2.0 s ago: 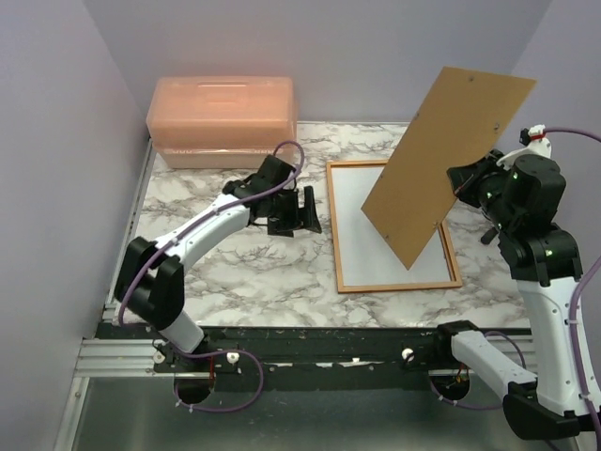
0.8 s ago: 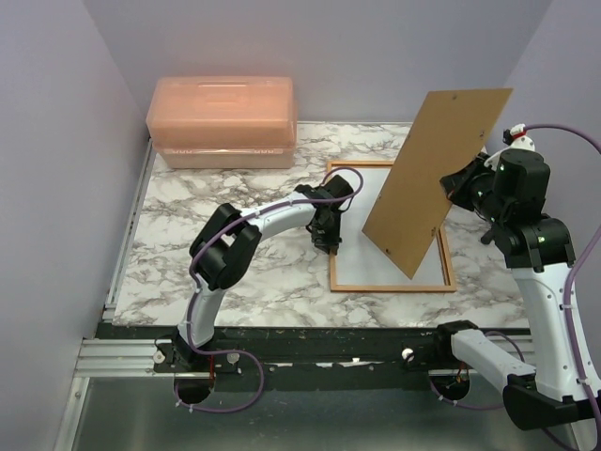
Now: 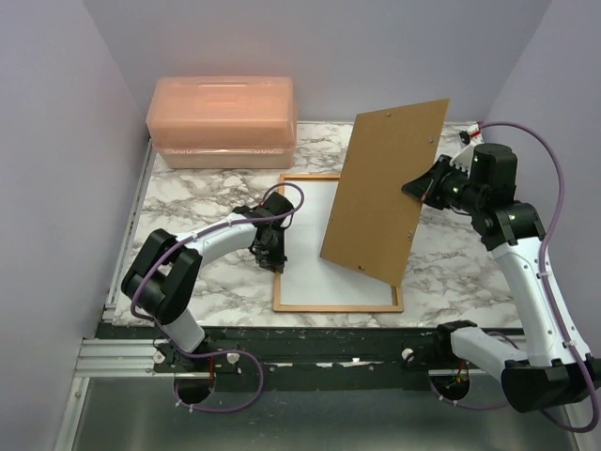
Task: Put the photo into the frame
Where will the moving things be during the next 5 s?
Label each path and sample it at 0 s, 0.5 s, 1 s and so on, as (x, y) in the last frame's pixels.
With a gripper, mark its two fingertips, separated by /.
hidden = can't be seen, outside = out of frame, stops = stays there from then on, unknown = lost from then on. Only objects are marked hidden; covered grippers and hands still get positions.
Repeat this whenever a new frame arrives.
brown backing board: (383, 193) (365, 202) (354, 207) (347, 216) (340, 228) (333, 240) (332, 243) (331, 246) (335, 251) stops
wooden picture frame: (336, 239) (332, 243) (331, 249) stops
robot's left gripper: (277, 270)/(282, 270) (271, 272)/(276, 272) (269, 281)/(273, 281) (262, 269)/(286, 267) (257, 273)/(273, 268) (262, 273)/(269, 270) (266, 271)/(272, 269) stops
robot's right gripper: (405, 187)/(405, 187) (388, 195)/(388, 195) (382, 197)/(382, 197) (377, 206)/(377, 206) (366, 221)/(367, 221) (364, 224)/(364, 225) (362, 229)/(362, 230) (362, 234)/(363, 235) (359, 247)/(372, 256) (356, 247)/(372, 257) (349, 246)/(372, 255)

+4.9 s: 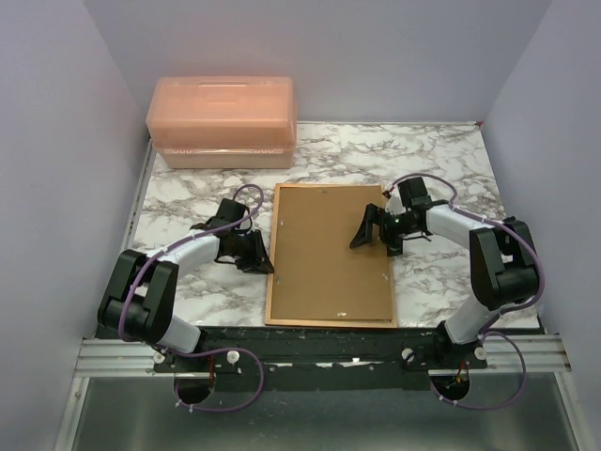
robot's left gripper: (268, 271)/(273, 269) (268, 271)/(273, 269) (268, 271)/(273, 269) (268, 271)/(273, 269) (268, 271)/(273, 269) (262, 269)/(280, 265) (269, 268)/(287, 265) (267, 268)/(287, 265) (262, 265)/(284, 263) (261, 278)/(283, 276) (273, 281)/(294, 280)
robot's right gripper: (351, 246)/(372, 255) (349, 249)/(376, 255) (349, 250)/(377, 254) (350, 246)/(379, 250) (354, 242)/(383, 245) (355, 243)/(385, 247) (353, 251)/(384, 252) (353, 253)/(385, 250) (356, 240)/(388, 242) (371, 258)/(401, 265) (372, 249)/(400, 259)

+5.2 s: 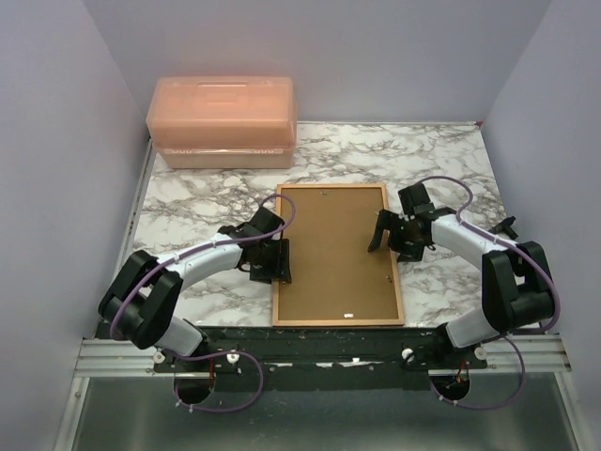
robot's left gripper: (271, 280)/(289, 279) (278, 279)/(281, 279) (279, 278)/(282, 277) (264, 274)/(287, 273) (254, 275)/(275, 269) (253, 276)/(275, 271) (260, 280)/(281, 278) (264, 279)/(284, 277) (277, 278)/(280, 278) stops
robot's right gripper: (370, 249)/(398, 259) (370, 249)/(397, 259) (371, 252)/(398, 262) (369, 239)/(397, 247) (315, 256)/(334, 255) (289, 265)/(289, 265) (287, 268)/(287, 268) (287, 270)/(287, 270) (286, 270)/(286, 270) (285, 268)/(285, 268) (298, 268)/(304, 268)

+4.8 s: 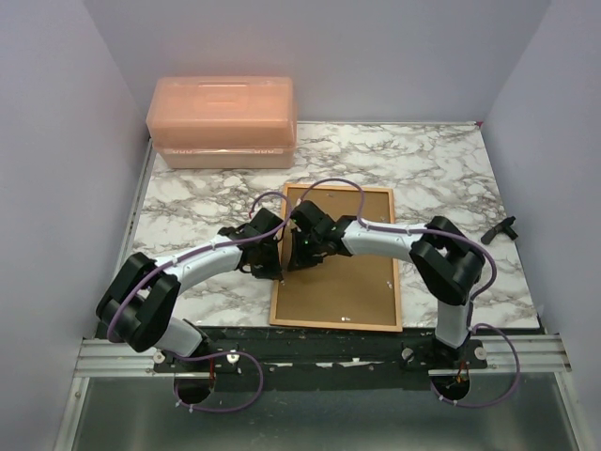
brown backing board: (337, 253) (338, 253) (337, 253) (322, 250) (314, 250) (313, 249) (311, 249) (318, 248) (325, 247) stops
wooden picture frame: (337, 253) (338, 253) (337, 253) (322, 250) (314, 250) (313, 249) (311, 249) (318, 248) (325, 247) stops
robot's left gripper: (277, 277)/(279, 277) (272, 277)/(291, 273) (277, 270)/(279, 270) (264, 270)/(267, 269) (255, 272)/(258, 271) (253, 272)/(256, 271) (247, 272)/(259, 270) (253, 273)/(271, 270) (268, 280)/(285, 278) stops
robot's right gripper: (291, 267)/(292, 267) (330, 239)/(355, 244) (367, 264)/(396, 273) (370, 264)/(399, 273) (366, 276)/(392, 281) (364, 275)/(375, 276) (372, 275)/(373, 275) (367, 273)/(393, 278) (368, 247)/(395, 256) (366, 219)/(390, 227) (371, 213)/(388, 218)

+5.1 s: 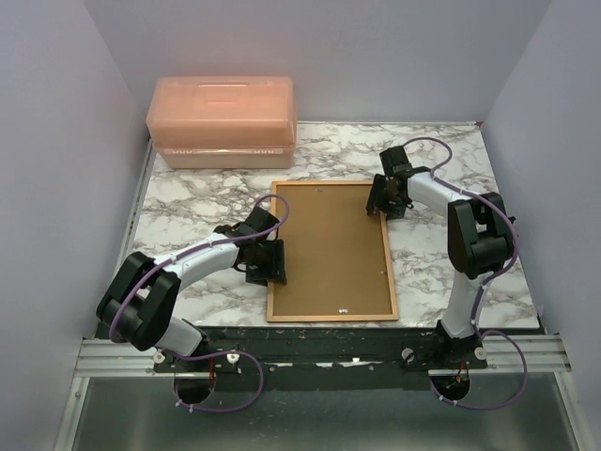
brown backing board: (330, 247) (327, 242) (327, 242) (327, 242) (325, 242) (332, 251) (337, 257) (337, 257) (334, 256) (335, 259) (336, 262)
wooden picture frame: (330, 247) (327, 242) (327, 242) (327, 242) (325, 242) (332, 251) (337, 257) (337, 257) (334, 256) (335, 259) (336, 262)
robot's left gripper: (267, 283)/(284, 281) (267, 283)/(284, 281) (256, 268)/(273, 264) (252, 257)/(270, 253) (257, 257)/(272, 253) (273, 270)/(283, 268) (266, 281)/(285, 278) (261, 254)/(280, 250) (261, 242)/(281, 237) (263, 239)/(283, 235) (274, 262)/(293, 258)
robot's right gripper: (371, 212)/(388, 217) (381, 210)/(381, 210) (372, 208)/(392, 213) (372, 201)/(384, 204) (379, 206)/(379, 206) (391, 215)/(392, 215) (384, 215)/(402, 220) (388, 224)/(396, 227) (390, 223)/(391, 223) (381, 219)/(391, 221) (371, 220)/(389, 226)

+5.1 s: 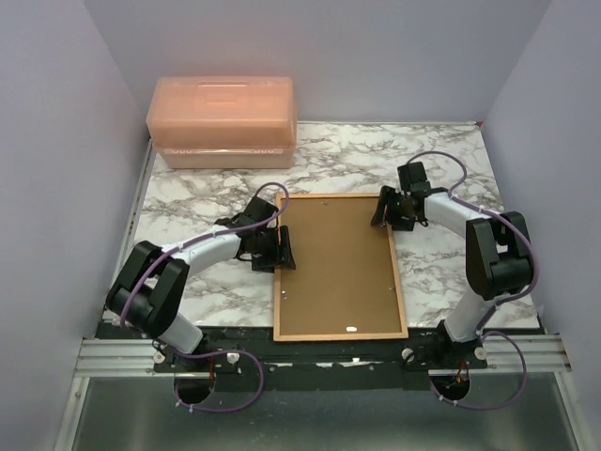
brown backing board: (336, 263) (337, 265) (337, 265) (337, 265) (337, 265) (337, 265) (336, 265) (336, 265) (336, 265) (326, 260) (311, 253)
wooden picture frame: (336, 263) (337, 265) (337, 265) (337, 265) (337, 265) (337, 265) (336, 265) (336, 265) (336, 265) (326, 260) (311, 253)
robot's left gripper: (276, 270)/(295, 266) (272, 263)/(294, 257) (267, 243)/(288, 239) (272, 241)/(288, 239) (278, 240)/(280, 240) (273, 238)/(288, 236) (278, 237)/(281, 236) (278, 236)/(282, 235) (267, 243)/(286, 240) (270, 281)/(286, 277) (276, 303)/(292, 298)
robot's right gripper: (371, 223)/(390, 228) (370, 230)/(392, 237) (370, 230)/(392, 237) (370, 230)/(392, 238) (370, 230)/(392, 238) (370, 230)/(392, 238) (370, 230)/(392, 238) (371, 227)/(398, 236) (372, 231)/(399, 240) (363, 245)/(391, 254) (323, 209)/(349, 213)

